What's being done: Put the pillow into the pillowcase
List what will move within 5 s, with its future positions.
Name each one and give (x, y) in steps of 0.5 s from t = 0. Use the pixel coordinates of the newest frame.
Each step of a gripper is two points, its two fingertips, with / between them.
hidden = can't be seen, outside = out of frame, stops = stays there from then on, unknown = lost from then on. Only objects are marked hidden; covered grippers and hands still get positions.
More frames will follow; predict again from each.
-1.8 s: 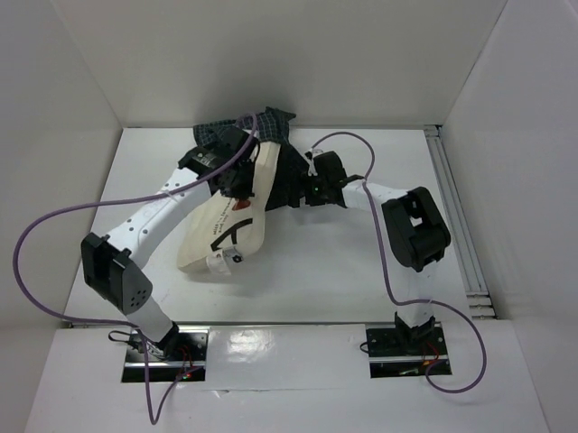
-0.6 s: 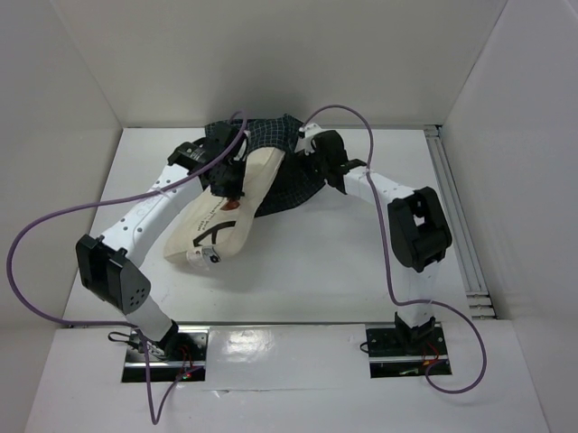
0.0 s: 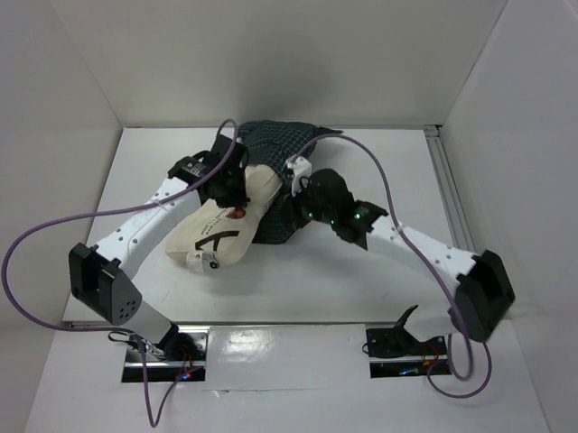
cream pillow with bear print: (237, 200) (258, 218) (292, 225) (293, 223) (298, 220) (306, 216) (306, 214) (318, 214) (326, 217) (327, 221) (325, 232)
dark checked pillowcase: (279, 170) (306, 180) (337, 193) (341, 192) (332, 184) (318, 174) (318, 168) (318, 176) (317, 183) (316, 185) (314, 188)
robot's left gripper: (246, 204)/(246, 204) (266, 220)/(266, 220) (300, 237)/(300, 237) (261, 203)/(287, 196) (230, 226)/(250, 220) (231, 237)/(259, 230) (213, 267)/(240, 258) (232, 248)/(255, 241) (258, 234)/(279, 233) (255, 237)/(276, 236) (270, 238)/(270, 238)
robot's right gripper: (280, 212)/(280, 212) (276, 228)/(276, 228) (319, 271)/(319, 271) (320, 253)/(343, 250) (301, 251)/(320, 251) (303, 214)/(334, 211) (267, 229)/(289, 225) (305, 213)/(305, 213) (310, 223)/(310, 223) (314, 224)/(314, 224) (300, 245)/(325, 236)

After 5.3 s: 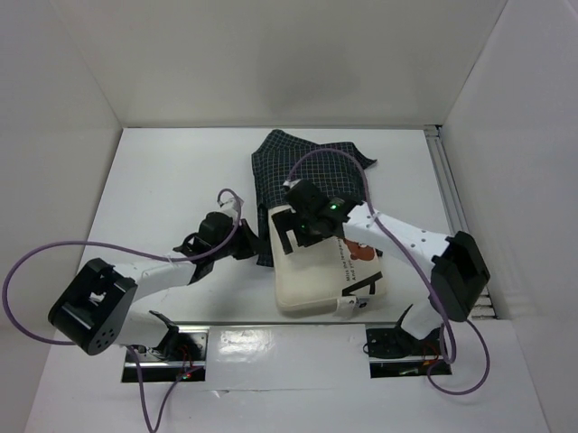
cream pillow with bear print: (322, 243) (301, 213) (268, 184) (261, 218) (262, 253) (247, 260) (224, 265) (223, 264) (221, 261) (222, 257) (241, 232)
dark checked pillowcase: (312, 191) (277, 185) (224, 182) (213, 201) (221, 215) (219, 212) (215, 216) (214, 216) (214, 215) (215, 215) (276, 195)
robot's left gripper: (268, 246)/(268, 246) (268, 246)/(268, 246) (268, 254)/(268, 254) (266, 243)/(266, 243) (217, 230)/(237, 226) (222, 253)/(244, 250) (227, 262)/(258, 264) (246, 265)/(274, 268) (245, 244)/(245, 244) (243, 242)/(243, 242) (254, 221)/(254, 221)
robot's right gripper: (285, 249)/(313, 238) (283, 220)/(283, 220) (262, 222)/(262, 222) (263, 188)/(263, 188) (255, 237)/(275, 230) (322, 252)/(324, 252) (286, 247)/(307, 248) (296, 251)/(317, 253) (275, 251)/(299, 248) (267, 232)/(268, 232) (284, 234)/(284, 234)

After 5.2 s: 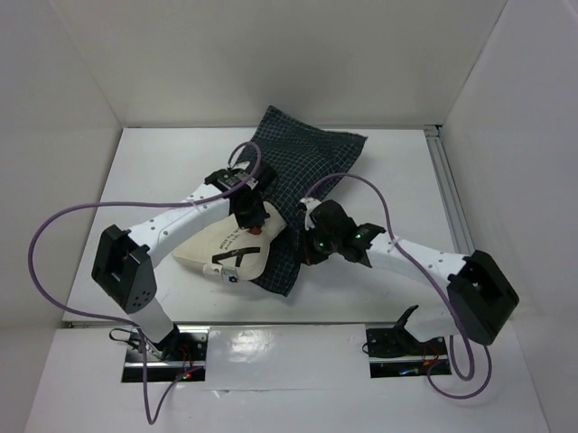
cream pillow with bear print: (247, 224) (252, 206) (262, 218) (271, 221) (280, 225) (284, 225) (301, 228) (320, 232) (316, 233) (313, 234) (292, 210)
dark checked pillowcase: (297, 188) (279, 170) (286, 188) (294, 191) (307, 188) (306, 188) (307, 193) (312, 198) (309, 202) (304, 207) (277, 202)
robot's left gripper: (257, 224)/(257, 224) (255, 169)/(255, 169) (284, 220)/(284, 220) (297, 207)/(297, 207) (259, 224)/(285, 221) (190, 239)/(220, 229) (210, 255)/(236, 249) (226, 264)/(249, 257) (249, 264)/(273, 260) (262, 257)/(262, 257) (261, 271)/(261, 271)
robot's right gripper: (296, 259)/(296, 259) (275, 167)/(275, 167) (313, 257)/(313, 257) (329, 245)/(329, 245) (328, 221)/(352, 222) (258, 236)/(267, 233) (315, 239)/(316, 239) (267, 239)/(291, 231) (283, 225)/(283, 225) (284, 229)/(284, 229) (258, 215)/(258, 215)

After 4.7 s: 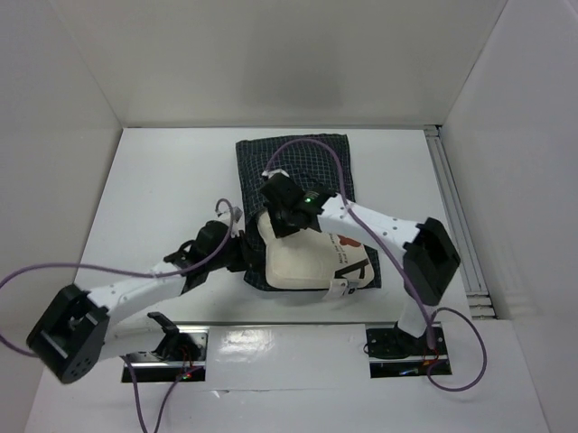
cream pillow with bear print: (312, 235) (279, 195) (280, 198) (287, 222) (289, 230) (289, 230) (287, 229) (284, 229) (281, 228) (287, 228) (297, 235)
dark checked pillowcase: (303, 208) (262, 199) (262, 203) (269, 213) (271, 216) (271, 216) (271, 217) (270, 218) (270, 219) (284, 232) (281, 238)
robot's left gripper: (262, 260)/(262, 260) (266, 268)/(266, 268) (267, 277)/(267, 277) (252, 286)/(257, 286) (259, 227)/(274, 229) (276, 210)/(289, 218) (289, 213)/(292, 216) (303, 214)/(303, 214) (316, 230)/(316, 230) (315, 225)/(315, 225) (318, 235)/(318, 235)
robot's right gripper: (279, 231)/(279, 231) (257, 189)/(257, 189) (258, 206)/(258, 206) (250, 232)/(270, 227) (316, 227)/(336, 233) (333, 255)/(352, 269) (328, 263)/(347, 279) (318, 259)/(322, 262) (317, 246)/(317, 246) (325, 240)/(325, 240) (346, 237)/(352, 241)

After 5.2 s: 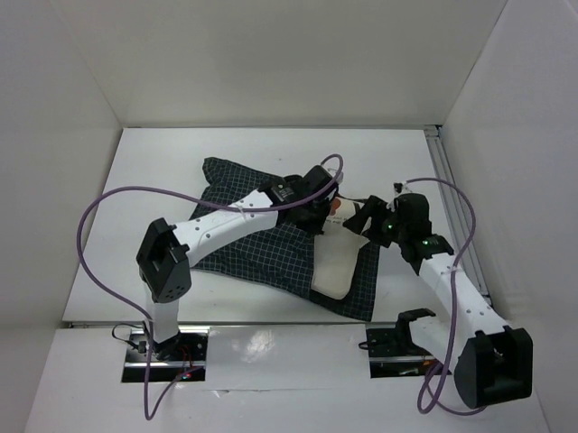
cream pillow with bear print: (301, 237) (298, 239) (302, 249) (297, 250) (280, 240) (269, 231) (259, 221) (252, 210) (253, 198) (254, 185) (257, 173)
dark checked pillowcase: (280, 240) (278, 241) (278, 263) (269, 266) (250, 240) (242, 225) (237, 213) (235, 205) (239, 202) (243, 199) (242, 197)
robot's left gripper: (320, 231)/(320, 231) (319, 229)/(319, 229) (334, 221)/(334, 221) (327, 213)/(327, 213) (325, 202)/(325, 202) (293, 215)/(293, 215) (288, 215)/(314, 226) (265, 243)/(288, 262) (273, 230)/(273, 230) (270, 192)/(270, 192) (274, 174)/(274, 174)
robot's right gripper: (345, 223)/(362, 232) (357, 218)/(363, 222) (327, 201)/(327, 201) (324, 206)/(324, 206) (329, 218)/(329, 218) (300, 237)/(300, 237) (308, 224)/(326, 233) (333, 222)/(354, 232) (336, 225)/(359, 234) (300, 222)/(312, 224) (267, 201)/(283, 207)

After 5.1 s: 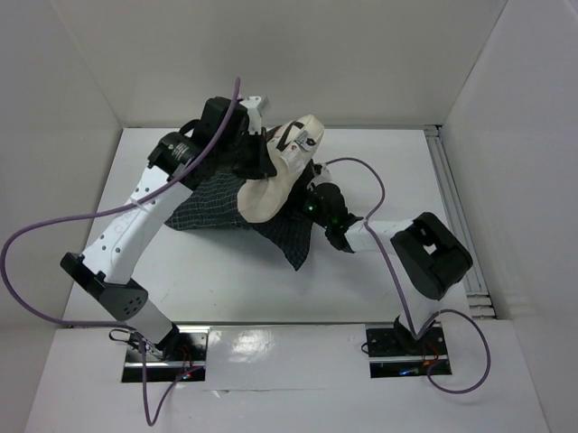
cream pillow with bear print: (257, 171) (259, 174) (272, 183) (287, 191) (262, 200) (247, 209) (256, 216) (248, 204) (263, 198) (267, 201) (273, 204)
dark checked pillowcase: (242, 197) (242, 197) (266, 193) (295, 190) (252, 196) (226, 205) (237, 217) (228, 190) (244, 178) (246, 179) (251, 181)
robot's left gripper: (275, 172)/(275, 172) (278, 172)/(278, 172) (268, 197)/(268, 197) (263, 213)/(263, 213) (259, 216)/(259, 216) (268, 214)/(268, 214) (266, 224)/(266, 224) (254, 226)/(254, 226) (267, 222)/(268, 222) (287, 174)/(315, 179) (316, 195)/(316, 195)
robot's right gripper: (264, 198)/(280, 204) (263, 190)/(268, 191) (303, 202)/(303, 202) (336, 212)/(336, 212) (303, 207)/(303, 207) (275, 210)/(275, 210) (306, 227)/(306, 227) (312, 224)/(312, 224) (325, 204)/(325, 204) (324, 203)/(324, 203) (327, 207)/(327, 207)

